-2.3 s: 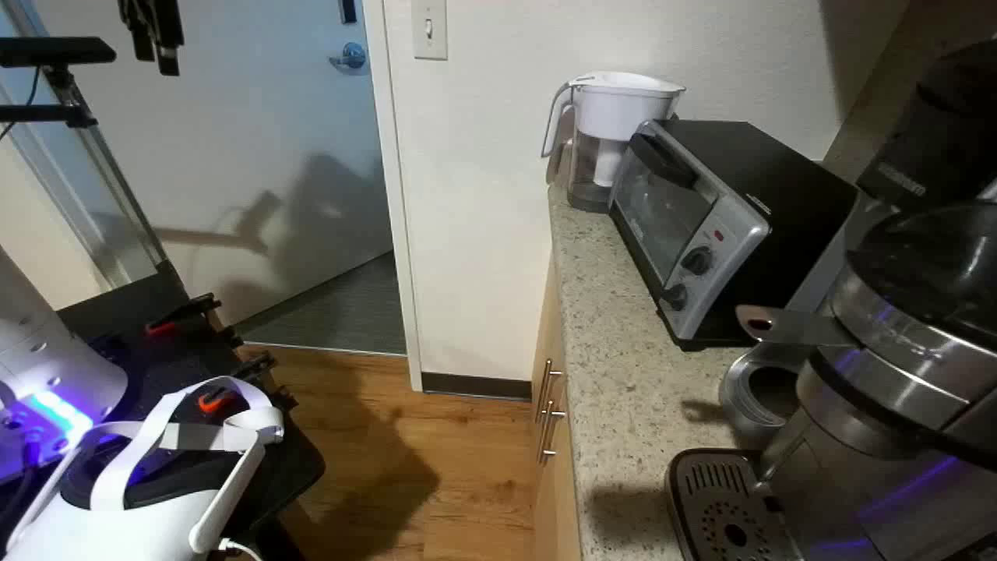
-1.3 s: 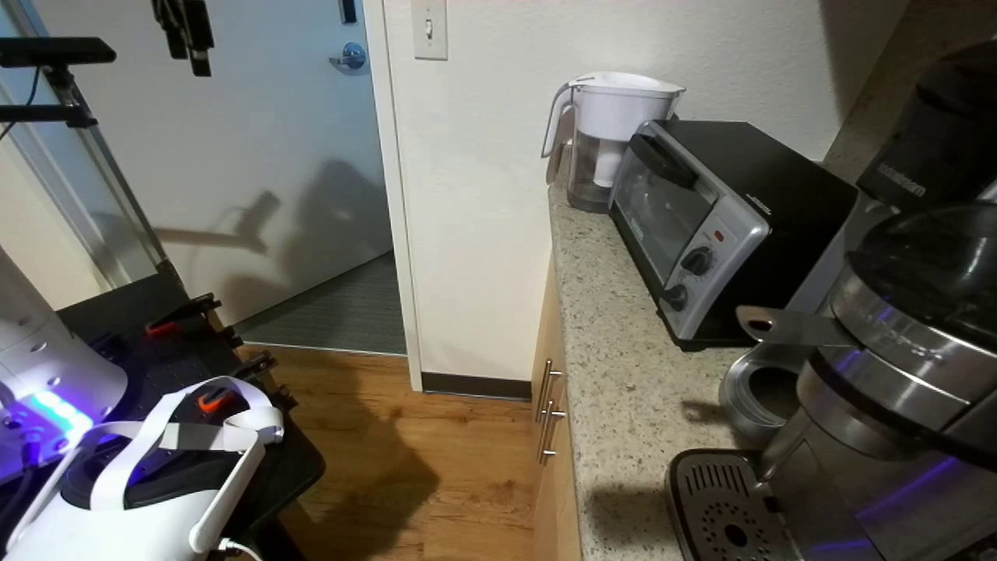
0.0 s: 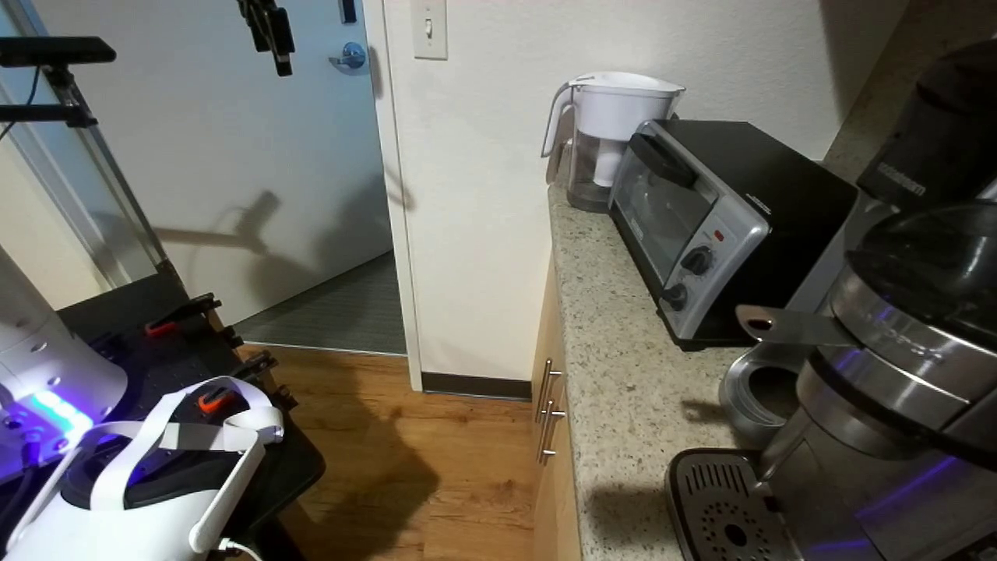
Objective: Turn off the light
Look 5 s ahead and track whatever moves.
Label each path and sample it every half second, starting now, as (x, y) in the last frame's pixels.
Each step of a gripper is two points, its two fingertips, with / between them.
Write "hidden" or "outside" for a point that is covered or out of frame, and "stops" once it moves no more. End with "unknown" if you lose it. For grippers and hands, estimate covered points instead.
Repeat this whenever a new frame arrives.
gripper: (286, 74)/(265, 51) (340, 70)/(318, 46) (388, 75)/(362, 56) (401, 80)/(376, 60) (400, 77)/(375, 57) (422, 63)/(395, 45) (432, 39)/(411, 28) (432, 23)/(428, 21) (432, 47)/(431, 47) stops

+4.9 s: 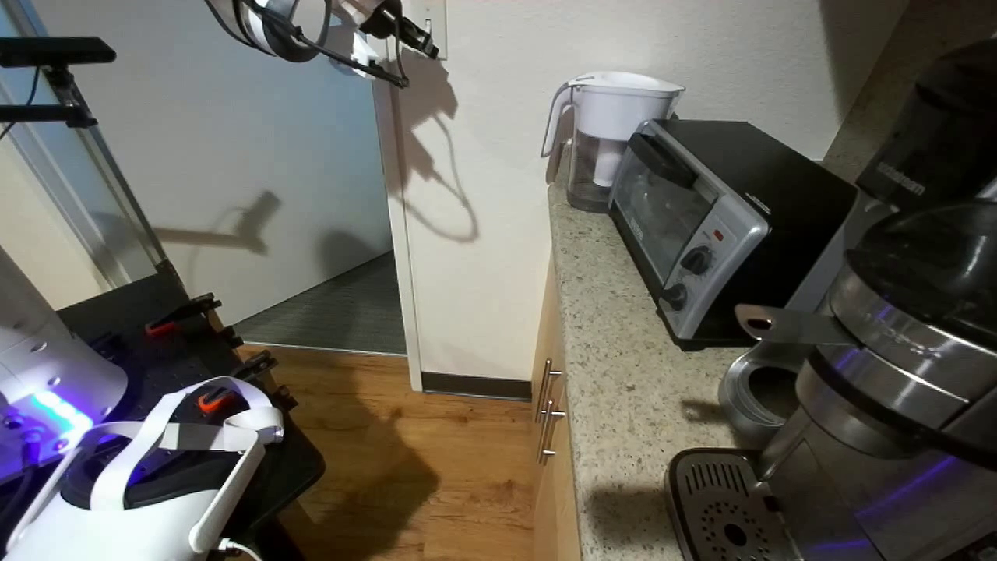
gripper: (435, 53)/(434, 53) (437, 54)/(437, 54) (442, 45)/(442, 45) (442, 45)/(442, 45) (442, 44)/(441, 44) (439, 39)/(439, 39) (438, 36)/(437, 36) (437, 30)/(437, 30) (434, 15)/(434, 15) (431, 13)/(431, 13) (422, 33)/(421, 33)

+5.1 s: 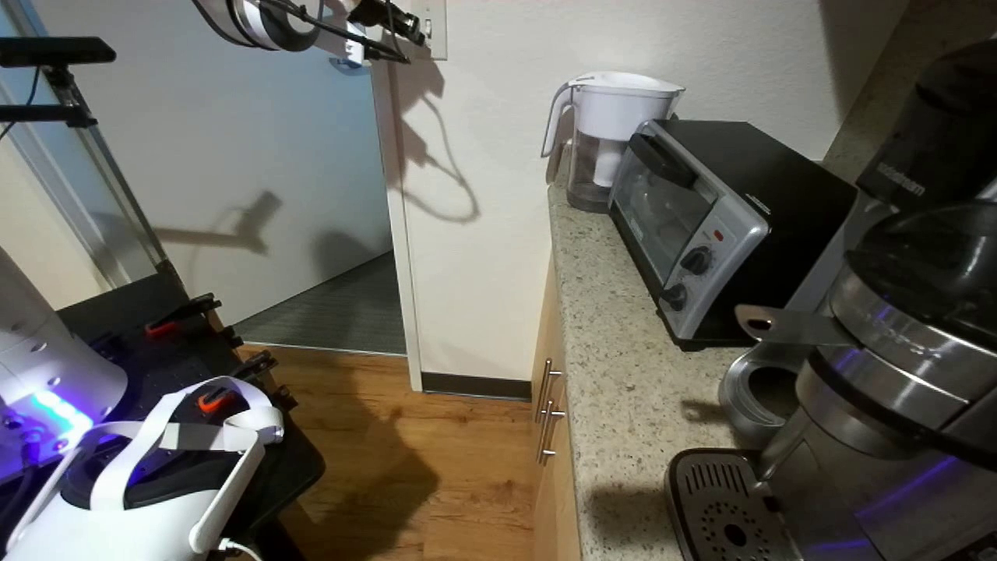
gripper: (421, 39)/(421, 39) (421, 45)/(420, 45) (425, 45)/(425, 45) (431, 42)/(430, 42) (431, 42)/(431, 42) (431, 42)/(431, 42) (430, 41)/(430, 41) (429, 30)/(429, 30) (431, 30)/(427, 29) (425, 13)/(401, 9) (401, 9)/(366, 6)

